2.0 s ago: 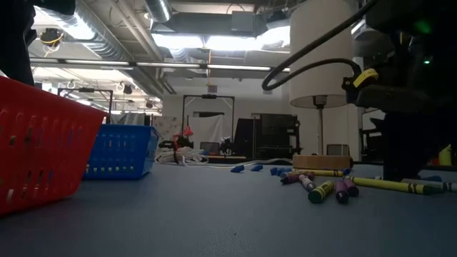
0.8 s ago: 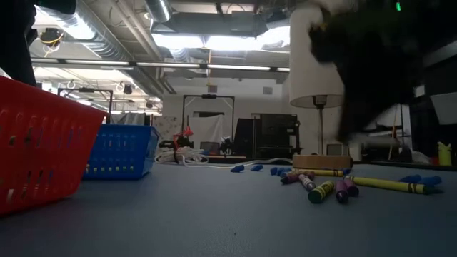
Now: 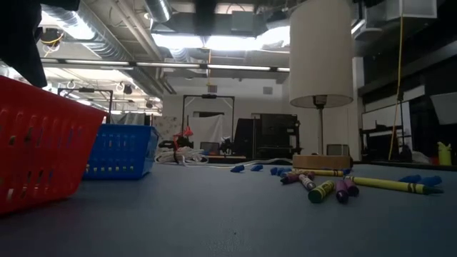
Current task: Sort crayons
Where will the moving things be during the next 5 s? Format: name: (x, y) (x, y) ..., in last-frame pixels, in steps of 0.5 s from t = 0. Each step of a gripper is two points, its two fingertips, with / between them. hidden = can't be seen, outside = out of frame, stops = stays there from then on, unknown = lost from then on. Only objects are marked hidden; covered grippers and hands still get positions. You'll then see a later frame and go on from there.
green crayon with yellow-green wrapper: (391, 185) (391, 185) (391, 185) (391, 185) (391, 185) (391, 185) (391, 185) (391, 185) (391, 185) (399, 186) (401, 186)
purple crayon: (351, 188) (351, 188) (351, 188) (351, 188) (351, 188) (351, 188) (351, 188) (351, 188) (351, 188) (363, 188) (376, 189)
robot's left gripper: (41, 89)/(41, 87) (42, 89)/(41, 87) (42, 89)/(41, 87) (85, 64)/(85, 57) (213, 30)/(217, 19) (256, 78)/(261, 71) (304, 135)/(312, 132) (293, 152)/(301, 152) (289, 175)/(297, 177) (286, 183)/(292, 185) (288, 182)/(288, 182)
robot's right gripper: outside outside outside outside outside (360, 49)/(352, 51) (367, 89)/(360, 89) (370, 85)/(361, 88) (370, 86)/(361, 88) (370, 85)/(361, 88) (383, 86)/(375, 93)

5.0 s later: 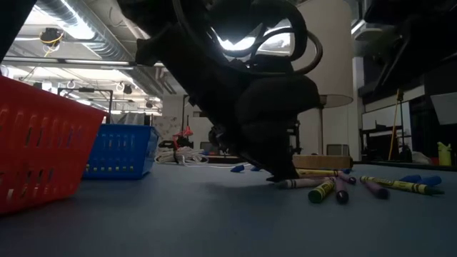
reddish-purple crayon: (291, 177) (248, 116) (149, 90) (114, 114) hidden hidden hidden hidden hidden hidden hidden
green crayon with yellow-green wrapper: (401, 186) (401, 186) (401, 186) (401, 186) (397, 185) (394, 185) (386, 178) (349, 139) (280, 58) (270, 18) (270, 18)
robot's left gripper: (288, 182)/(288, 182) (243, 115)/(244, 115) (141, 86)/(141, 86) (105, 104)/(104, 105) (107, 114)/(105, 118) (118, 117)/(118, 120) (131, 118)/(131, 121) (153, 115)/(153, 116) (226, 56)/(228, 48) (257, 5)/outside outside
robot's right gripper: (383, 86)/(375, 93) (384, 85)/(377, 93) (376, 117)/(374, 125) (384, 150)/(387, 156) (389, 183)/(392, 186) (387, 190)/(389, 191) (385, 184)/(385, 184) (345, 142)/(346, 143) (277, 54)/(278, 56) (264, 8)/(264, 9) (264, 7)/(264, 9)

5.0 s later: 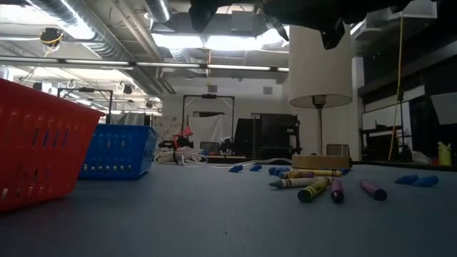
green crayon with yellow-green wrapper: (270, 18) (270, 18) (213, 23) (118, 32) (29, 64) (44, 71) hidden hidden hidden hidden hidden
purple crayon: (373, 190) (373, 190) (373, 190) (374, 190) (376, 190) (376, 190) (376, 190) (373, 190) (371, 190) (369, 185) (275, 93)
purple crayon: (337, 191) (337, 191) (337, 191) (337, 191) (337, 191) (337, 191) (337, 191) (337, 191) (337, 191) (326, 190) (322, 189)
robot's left gripper: outside outside outside (161, 17)/(161, 16) (43, 58)/(43, 58) (58, 66)/(59, 65) (59, 68)/(61, 64) (63, 67)/(65, 62) (67, 67)/(68, 63) (83, 67)/(84, 64) (104, 62)/(107, 58)
robot's right gripper: (264, 7)/(264, 9) (264, 7)/(264, 9) (263, 4)/(264, 10) (273, 32)/(272, 42) (293, 58)/(286, 66) (340, 129)/(322, 128) (373, 150)/(346, 145) (370, 166)/(344, 163) (382, 202)/(355, 195) (374, 191)/(370, 190) (254, 73)/(253, 73)

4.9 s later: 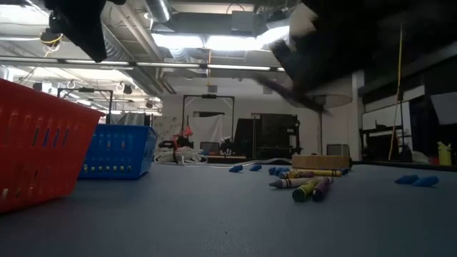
purple crayon: (293, 96) (202, 84) (140, 96) (121, 106) hidden hidden hidden hidden hidden hidden hidden
robot's left gripper: (101, 63)/(104, 59) (112, 57)/(114, 52) (112, 55)/(113, 49) (115, 52)/(116, 45) (123, 45)/(125, 38) (191, 18)/(192, 7) (251, 57)/(256, 47) (283, 124)/(291, 119) (287, 167)/(295, 165) (285, 188)/(292, 188) (281, 195)/(286, 197)
robot's right gripper: (291, 97)/(290, 97) (179, 47)/(179, 48) (129, 83)/(130, 83) (118, 90)/(122, 90) (148, 89)/(151, 90) (227, 36)/(224, 41) (310, 1)/(300, 9) (366, 40)/(354, 45) (365, 96)/(353, 97) (363, 98)/(351, 99) (356, 87)/(345, 91)

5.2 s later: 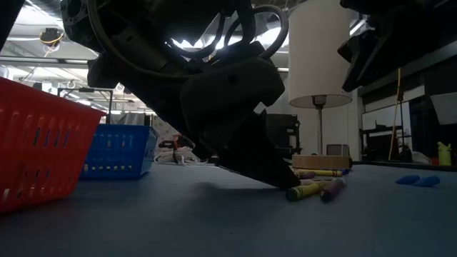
purple crayon: (333, 190) (383, 198) (426, 204) (441, 207) (445, 207) (445, 207) (446, 207) (422, 201) (399, 195) (302, 129) (216, 65)
gray crayon: (311, 183) (327, 184) (306, 143) (173, 42) hidden hidden hidden hidden hidden hidden hidden
robot's left gripper: (281, 196)/(284, 198) (285, 190)/(286, 191) (285, 141)/(285, 141) (216, 35)/(216, 35) outside outside outside outside (103, 4)/outside outside outside
robot's right gripper: (357, 79)/(344, 85) (376, 71)/(357, 81) outside/(419, 102) outside/(431, 147) outside/(414, 171) outside/(408, 168) outside/(409, 169) outside/(412, 208) (429, 212)/(426, 211) (307, 129)/(304, 127) (222, 67)/(223, 69)

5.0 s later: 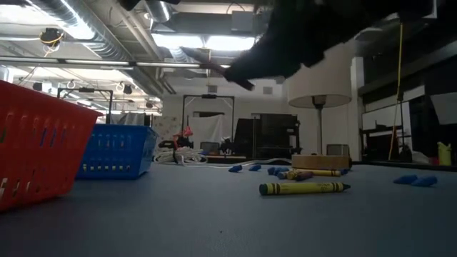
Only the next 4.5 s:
purple crayon: (217, 69) (199, 21) (199, 14) (199, 14) (196, 14) (158, 33) (115, 82) (122, 93) hidden hidden
robot's left gripper: outside (188, 5)/outside (186, 6)/outside (185, 0)/outside outside (150, 19)/(149, 18) (119, 77)/(119, 77) (122, 96)/(122, 96) (117, 106)/(119, 108) (134, 106)/(137, 107)
robot's right gripper: (226, 72)/(226, 73) (201, 20)/(201, 24) (199, 14)/(200, 18) (199, 14)/(200, 18) (200, 14)/(200, 19) (216, 51)/(216, 62) (232, 79)/(230, 86) (239, 91)/(236, 96) (246, 101)/(243, 104) (301, 144)/(288, 145)

